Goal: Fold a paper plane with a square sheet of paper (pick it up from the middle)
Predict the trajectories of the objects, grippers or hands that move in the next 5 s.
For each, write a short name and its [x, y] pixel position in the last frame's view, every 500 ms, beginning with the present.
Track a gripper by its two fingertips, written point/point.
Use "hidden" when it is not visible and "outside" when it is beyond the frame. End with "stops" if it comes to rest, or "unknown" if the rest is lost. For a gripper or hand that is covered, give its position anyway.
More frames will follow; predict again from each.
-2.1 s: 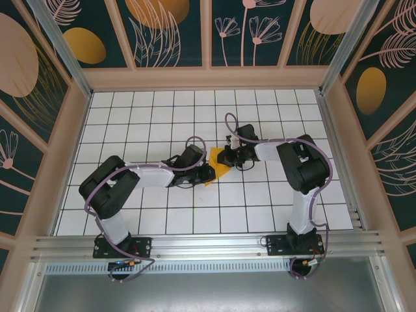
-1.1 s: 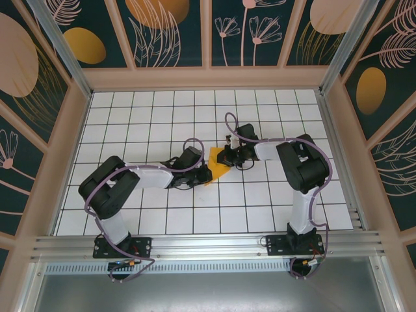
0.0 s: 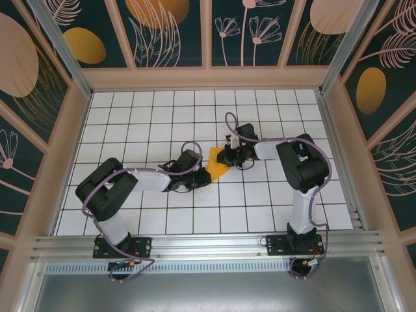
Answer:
robot's left gripper: [208, 181]/[210, 180] [219, 164]/[219, 164] [212, 172]/[212, 172] [209, 179]/[210, 179] [207, 186]/[207, 186] [212, 172]/[213, 172] [212, 174]/[213, 174] [210, 179]/[211, 180] [207, 188]/[207, 188] [208, 173]/[208, 173] [210, 177]/[210, 177]

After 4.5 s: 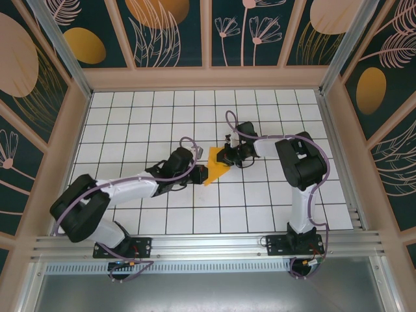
robot's left gripper: [208, 173]/[208, 173] [210, 177]/[210, 177] [210, 177]/[210, 177] [210, 178]/[210, 177] [210, 178]/[211, 178] [203, 167]/[211, 165] [185, 169]/[198, 163] [184, 169]/[198, 162] [183, 169]/[198, 161] [184, 170]/[199, 162] [188, 170]/[202, 163]
robot's right gripper: [216, 162]/[217, 162] [216, 162]/[216, 162] [215, 166]/[215, 166] [213, 168]/[213, 168] [224, 146]/[224, 146] [230, 139]/[236, 142] [219, 155]/[224, 158] [214, 157]/[219, 160] [215, 158]/[220, 161] [217, 157]/[222, 160] [221, 153]/[227, 157]

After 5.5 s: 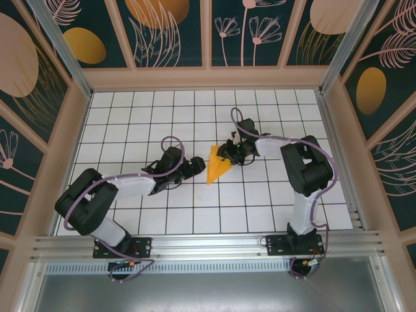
orange folded paper: [219, 161] [218, 159] [214, 153] [210, 146] [204, 141] [196, 145] [187, 150] [184, 151] [183, 151] [185, 152] [192, 154]
robot's left gripper: [188, 171]/[202, 164] [189, 171]/[203, 165] [184, 163]/[196, 154] [196, 151]/[201, 146] [200, 146]/[200, 146] [175, 138]/[175, 138] [180, 150]/[185, 150] [172, 143]/[190, 139] [137, 154]/[156, 143] [140, 153]/[159, 141] [146, 153]/[164, 142]
robot's right gripper: [218, 156]/[222, 159] [213, 157]/[215, 158] [212, 139]/[212, 139] [207, 134]/[207, 134] [207, 137]/[209, 139] [226, 128]/[237, 134] [238, 133]/[250, 139] [223, 144]/[230, 147] [180, 157]/[185, 158] [185, 163]/[189, 162] [208, 154]/[214, 153]

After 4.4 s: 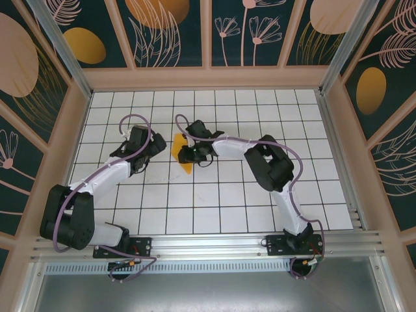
orange folded paper: [183, 151] [190, 153] [197, 155] [203, 157] stops
robot's left gripper: [139, 153]/[158, 141] [144, 152]/[162, 141] [153, 153]/[169, 142] [168, 156]/[179, 146] [185, 167]/[193, 158] [191, 164]/[198, 157] [197, 164]/[202, 159] [200, 162]/[201, 161] [201, 157]/[201, 157] stops
robot's right gripper: [182, 161]/[186, 161] [209, 159]/[214, 157] [204, 160]/[210, 161] [209, 162]/[214, 164] [212, 161]/[215, 164] [212, 162]/[216, 164] [213, 162]/[216, 164] [213, 159]/[220, 163] [212, 158]/[222, 154] [208, 171]/[216, 162] [207, 162]/[211, 158]

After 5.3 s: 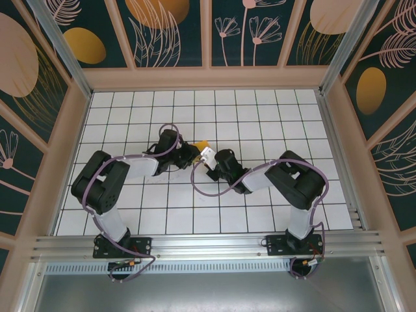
robot's left gripper: [198, 155]/[200, 153] [176, 147]/[181, 139] [188, 154]/[193, 150] [192, 158]/[195, 156] [196, 161]/[198, 159] [199, 160]/[201, 158] [202, 159]/[203, 159] [201, 161]/[201, 160] [202, 160]/[202, 160] [202, 160]/[202, 160] [202, 156]/[204, 155]

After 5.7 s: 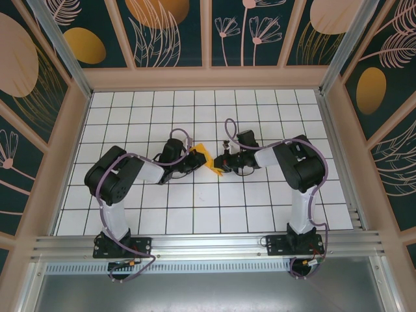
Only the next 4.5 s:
robot's right gripper: [212, 167]/[212, 167] [212, 167]/[212, 167] [213, 164]/[214, 165] [215, 167]/[216, 167] [217, 169]/[218, 169] [218, 171]/[218, 171] [213, 167]/[214, 167] [214, 171]/[215, 171] [215, 172]/[216, 172] [221, 175]/[221, 175]

